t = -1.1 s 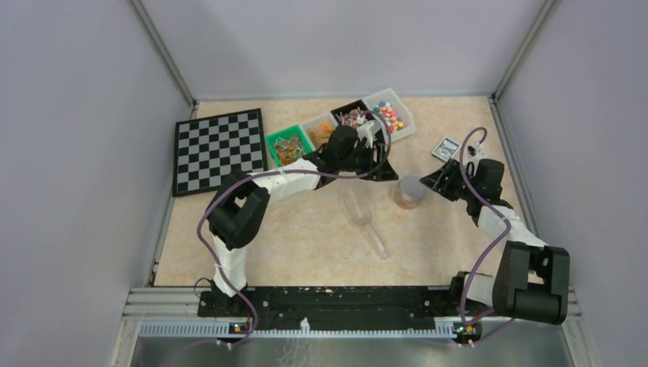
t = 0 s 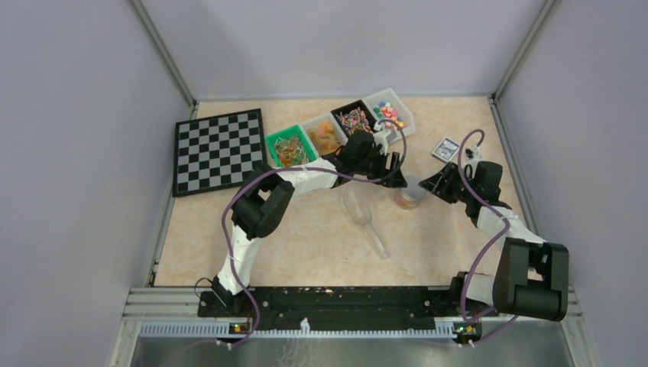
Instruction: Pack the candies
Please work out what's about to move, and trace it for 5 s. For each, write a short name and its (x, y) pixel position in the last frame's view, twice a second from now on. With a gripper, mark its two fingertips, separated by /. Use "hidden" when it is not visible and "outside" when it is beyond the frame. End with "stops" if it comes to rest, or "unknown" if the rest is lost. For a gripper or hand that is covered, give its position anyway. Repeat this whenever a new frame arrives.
robot's left gripper: (394, 180)/(407, 184) (395, 182)/(407, 185) (396, 182)/(405, 185) (393, 181)/(403, 183) (396, 179)/(400, 180) (396, 180)/(400, 181) (396, 181)/(400, 181) (396, 181)/(400, 182) (395, 181)/(398, 182) (393, 173)/(402, 175) (368, 126)/(384, 132)
robot's right gripper: (421, 183)/(428, 187) (420, 185)/(426, 189) (420, 185)/(425, 188) (420, 185)/(424, 189) (420, 187)/(423, 189) (420, 186)/(422, 188) (417, 186)/(422, 190) (415, 195)/(417, 197) (416, 195)/(418, 197) (421, 181)/(429, 186) (412, 171)/(433, 174)

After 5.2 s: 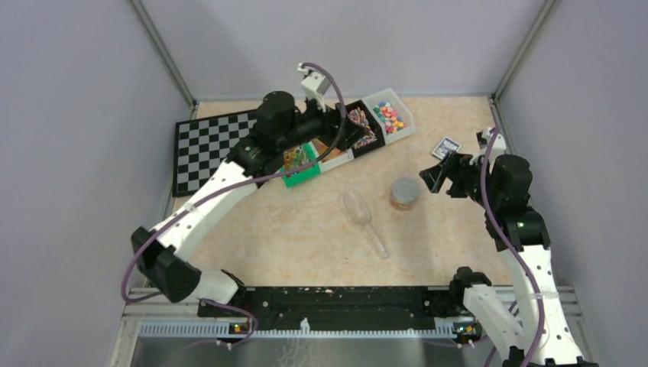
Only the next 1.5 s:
robot's left gripper: (348, 118)/(367, 129) (299, 150)/(324, 164) (283, 166)/(309, 178) (283, 167)/(309, 179)
robot's right gripper: (422, 172)/(447, 173) (435, 178)/(463, 177) (431, 186)/(457, 184) (430, 186)/(455, 184)

